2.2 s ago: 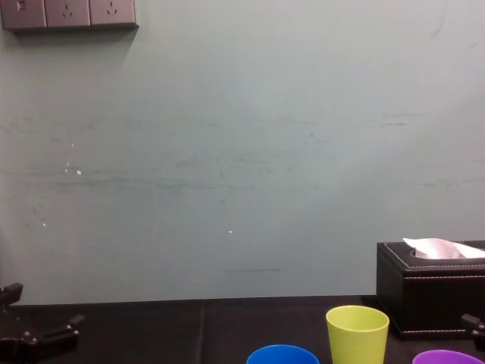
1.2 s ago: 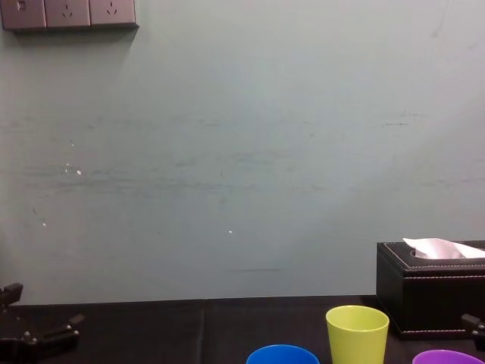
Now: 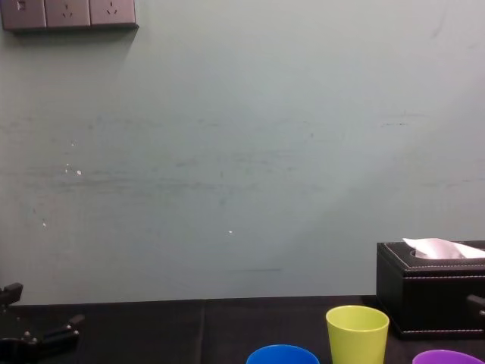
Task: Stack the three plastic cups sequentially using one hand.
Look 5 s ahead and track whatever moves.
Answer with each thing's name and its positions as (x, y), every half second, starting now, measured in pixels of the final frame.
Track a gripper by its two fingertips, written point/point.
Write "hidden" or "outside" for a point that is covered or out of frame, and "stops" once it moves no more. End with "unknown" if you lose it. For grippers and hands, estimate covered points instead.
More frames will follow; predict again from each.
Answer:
purple plastic cup: (448, 358) (448, 358) (448, 358) (448, 358) (448, 358) (448, 358) (448, 358) (449, 357) (425, 327) (401, 297) (377, 267)
right gripper: (469, 301)/(483, 281) outside outside outside outside outside outside outside outside outside (343, 263)/(381, 251)

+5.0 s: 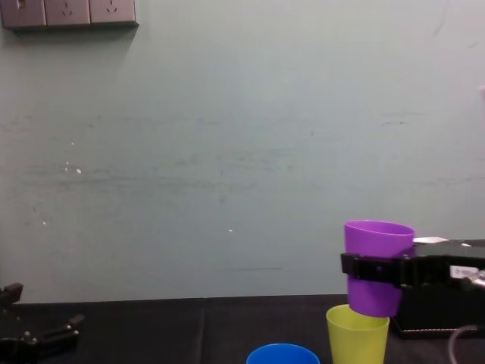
purple plastic cup: (377, 267) (352, 275) (356, 278) (358, 285) (361, 290) (360, 304) (358, 335) stops
right gripper: (343, 263)/(381, 251) (321, 272)/(358, 259) (325, 275)/(363, 263) (327, 283)/(365, 270) (330, 288)/(368, 274) (329, 291)/(370, 276) (328, 292)/(377, 274) (344, 293)/(394, 274) (358, 294)/(408, 275) outside outside

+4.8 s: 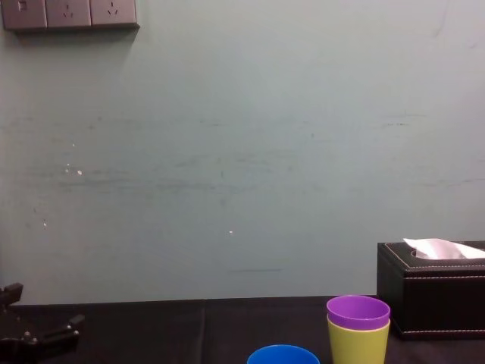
blue plastic cup: (283, 356) (283, 356) (283, 356) (283, 356) (282, 355) (281, 355) (281, 355) (280, 354) (279, 353) (281, 346) (299, 306)

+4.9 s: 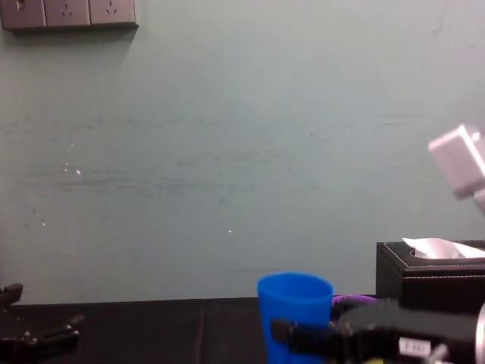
blue plastic cup: (295, 323) (318, 239) (344, 241) (360, 256) (361, 266) (356, 278) (355, 293) (357, 319) (358, 330) stops
right gripper: (274, 331)/(302, 309) (297, 237)/(324, 226) (323, 238)/(349, 227) (339, 253)/(365, 241) (341, 264)/(367, 251) (336, 277)/(361, 264) (333, 287)/(361, 273) (331, 287)/(372, 271) (339, 273)/(387, 259) (387, 265)/(437, 251) (428, 301)/(478, 283)

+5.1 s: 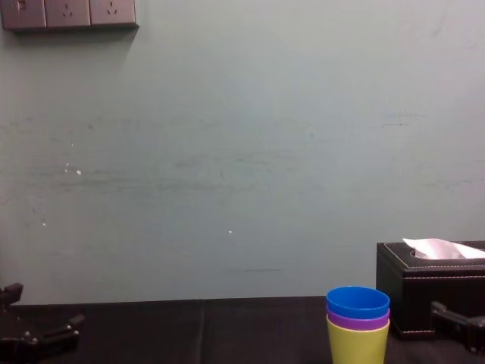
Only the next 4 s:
right gripper: (434, 310)/(483, 290) (430, 325)/(483, 304) stops

